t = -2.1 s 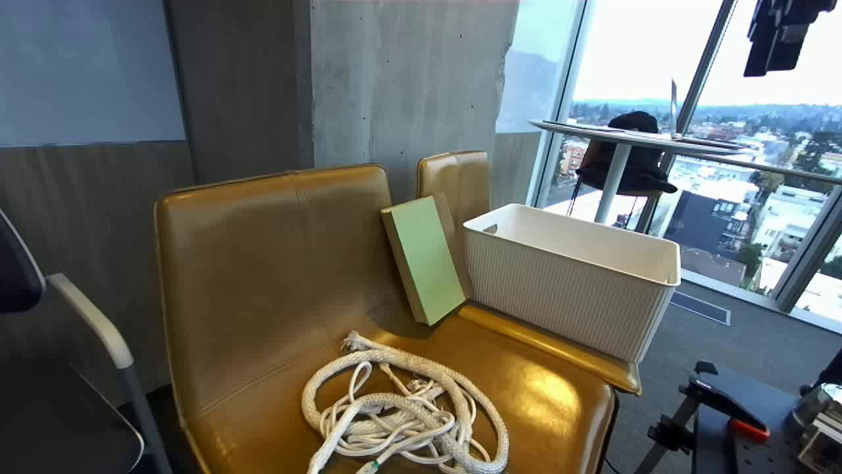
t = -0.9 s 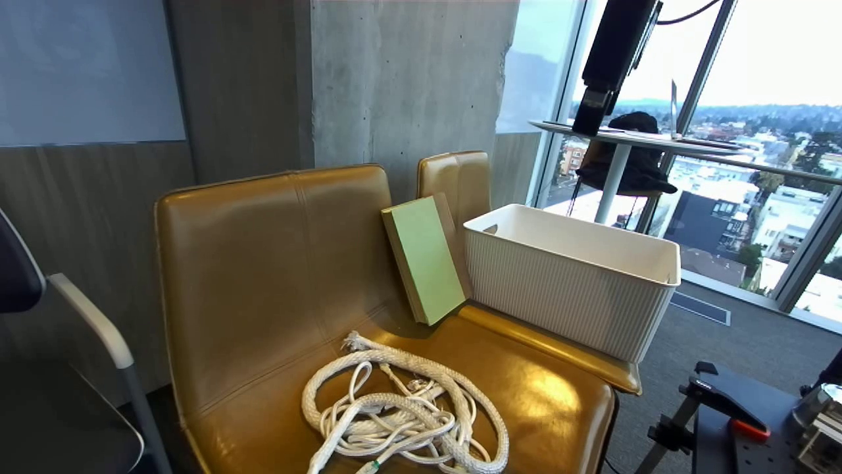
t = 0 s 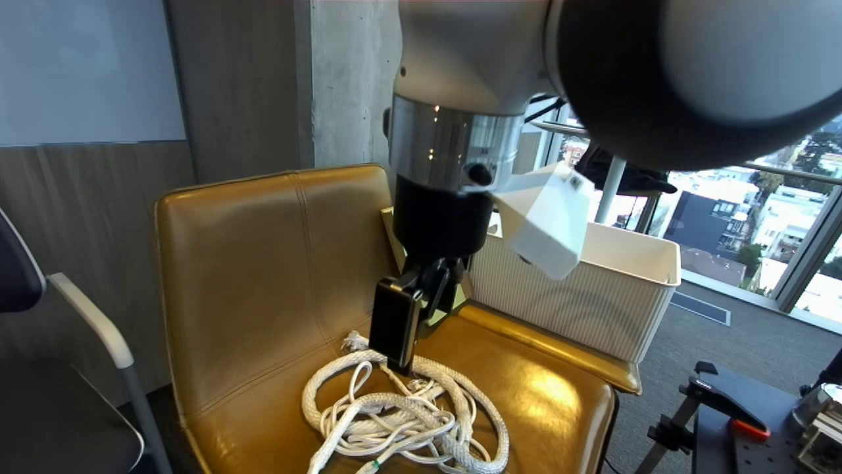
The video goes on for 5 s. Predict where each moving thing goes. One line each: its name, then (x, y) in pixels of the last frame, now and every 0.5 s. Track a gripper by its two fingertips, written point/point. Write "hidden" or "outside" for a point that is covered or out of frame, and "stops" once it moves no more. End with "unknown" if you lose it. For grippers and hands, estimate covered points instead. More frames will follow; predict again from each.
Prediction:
thick white rope: (416, 424) (416, 424) (416, 424) (415, 425) (409, 414) (424, 328) (478, 201) (554, 96) (589, 63) (597, 105) (600, 142)
gripper: (442, 306)/(404, 362) (425, 357)/(392, 414) (429, 382)/(402, 434) (411, 406)/(400, 427) (395, 394)/(391, 401) (423, 278)/(419, 283) (487, 108)/(484, 111) outside outside (592, 26)/(589, 29) (615, 103)/(613, 106)

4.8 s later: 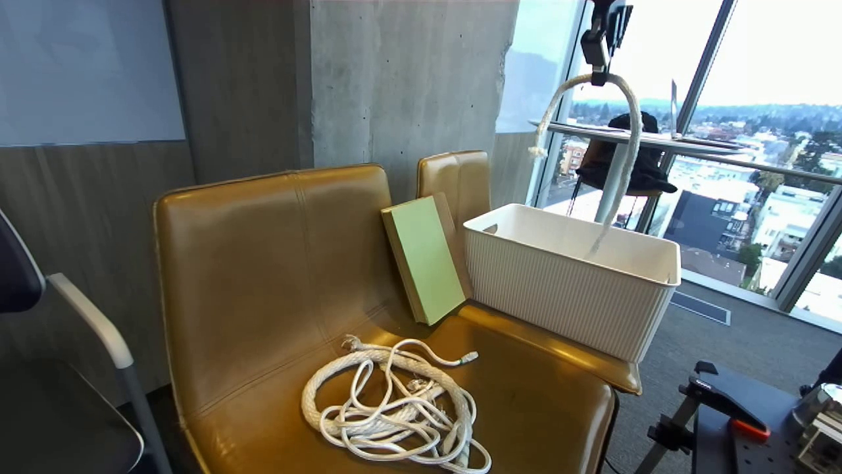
gripper: (601, 80)/(599, 83) (633, 112)/(631, 115) (618, 121)/(616, 124) (614, 127)/(604, 142) (572, 125)/(553, 146) (507, 177)/(489, 206) (453, 270)/(458, 335) (411, 293)/(428, 351) (389, 308)/(400, 359) (378, 351)/(387, 403) (375, 395)/(385, 449)

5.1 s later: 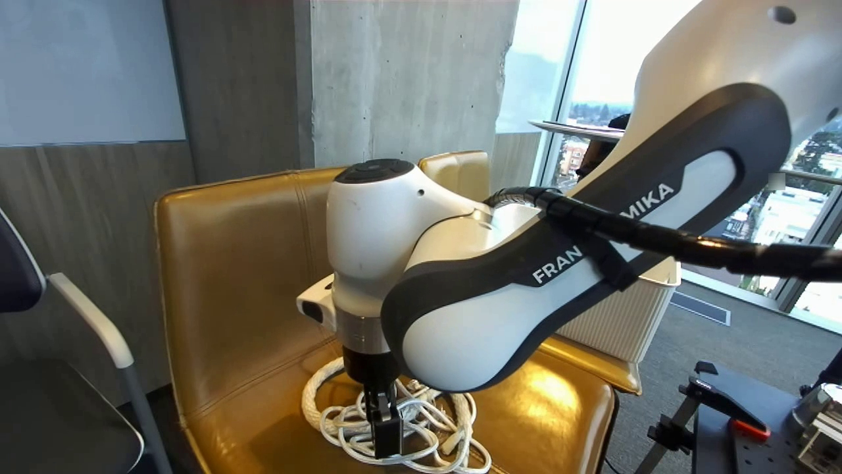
thick white rope: (385, 398) (383, 369) (381, 340) (388, 298) (434, 204) (468, 90) (537, 66) (570, 75) (593, 107) (598, 126) (596, 134)
long thin white rope: (401, 417) (400, 380) (399, 342) (409, 283) (460, 138) (529, 34) (585, 20) (609, 47) (626, 83) (629, 109) (628, 122)
gripper: (375, 399)/(384, 449) (371, 412)/(374, 430) (372, 378)/(373, 383) (397, 253)/(397, 257) (466, 89)/(467, 91) outside outside outside (633, 45)/(633, 46) (641, 80)/(641, 81) (637, 88)/(637, 92)

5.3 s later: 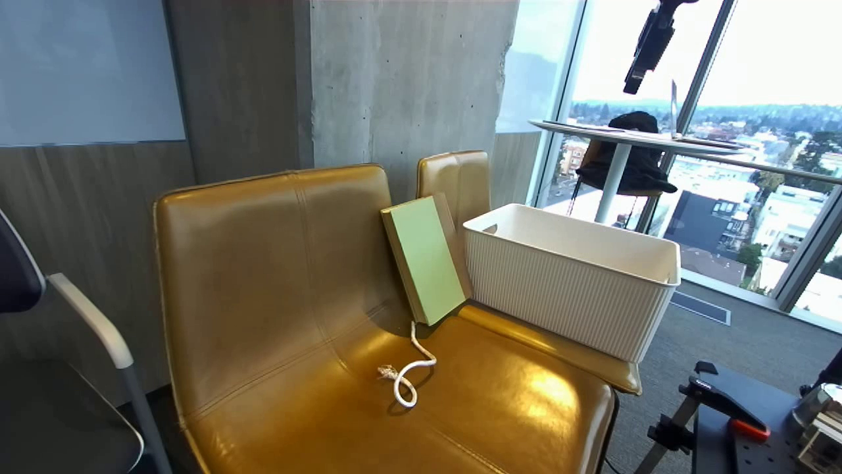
short thin white rope: (408, 371) (408, 371) (408, 371) (408, 371) (408, 371) (408, 371) (408, 371) (409, 371) (410, 370) (459, 276) (500, 228)
gripper: (631, 83)/(630, 92) (593, 93)/(595, 112) (540, 151)/(562, 188) (479, 251)/(528, 316) (409, 308)/(444, 359) (394, 341)/(424, 387) (398, 350)/(426, 391) (412, 378)/(427, 400) (420, 385)/(420, 385) (450, 274)/(450, 275) (527, 144)/(527, 145)

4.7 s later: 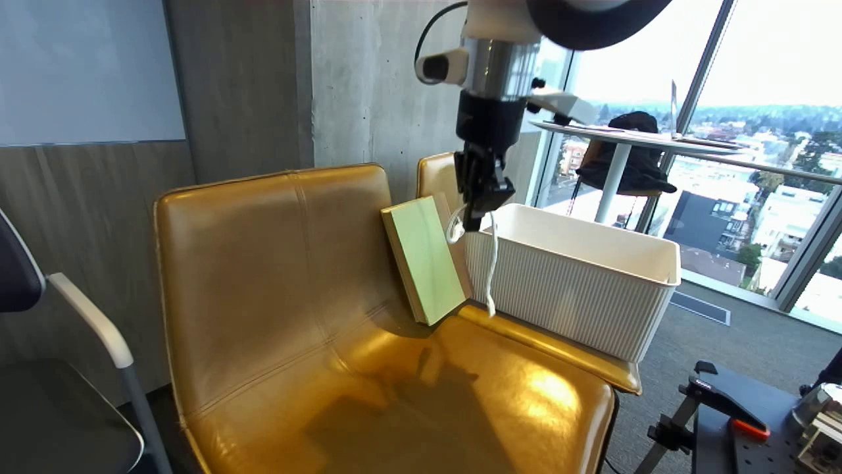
short thin white rope: (475, 245) (512, 219) (550, 194) (559, 205) hidden hidden hidden hidden hidden hidden hidden
gripper: (471, 229)/(472, 230) (553, 112)/(554, 113) (570, 129)/(570, 129) (578, 148)/(580, 154) (577, 144)/(588, 160) (597, 162)/(625, 179) (579, 211)/(618, 229) (559, 257)/(599, 277) (556, 280)/(594, 300) (558, 300)/(586, 314) (574, 299)/(580, 302)

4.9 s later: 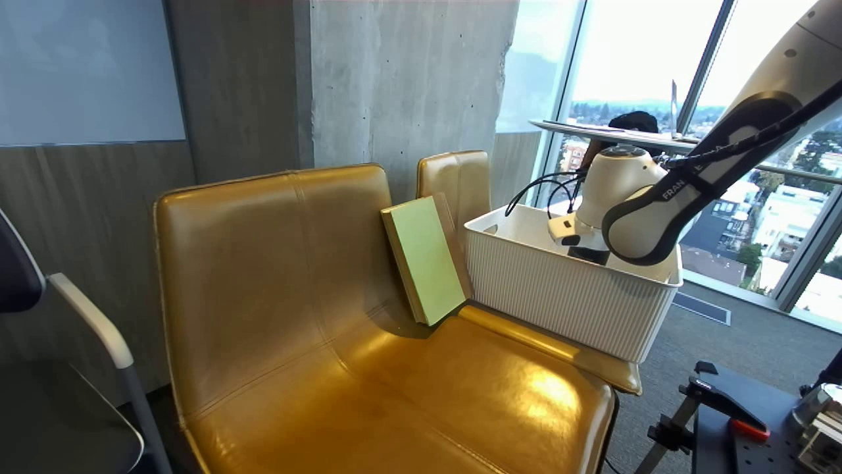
long thin white rope: hidden (601, 287) (607, 251) (604, 174) (584, 84) (566, 39) (540, 33) (489, 53) (483, 79) (515, 116) (503, 187)
short thin white rope: hidden (608, 269) (617, 231) (621, 149) (608, 53) hidden hidden hidden hidden (604, 21) (565, 89)
gripper: (565, 301)/(578, 307) (600, 281)/(600, 281) (611, 244)/(611, 244) (613, 164)/(613, 164) (590, 66)/(590, 66) outside outside outside outside outside (515, 104)/(515, 104)

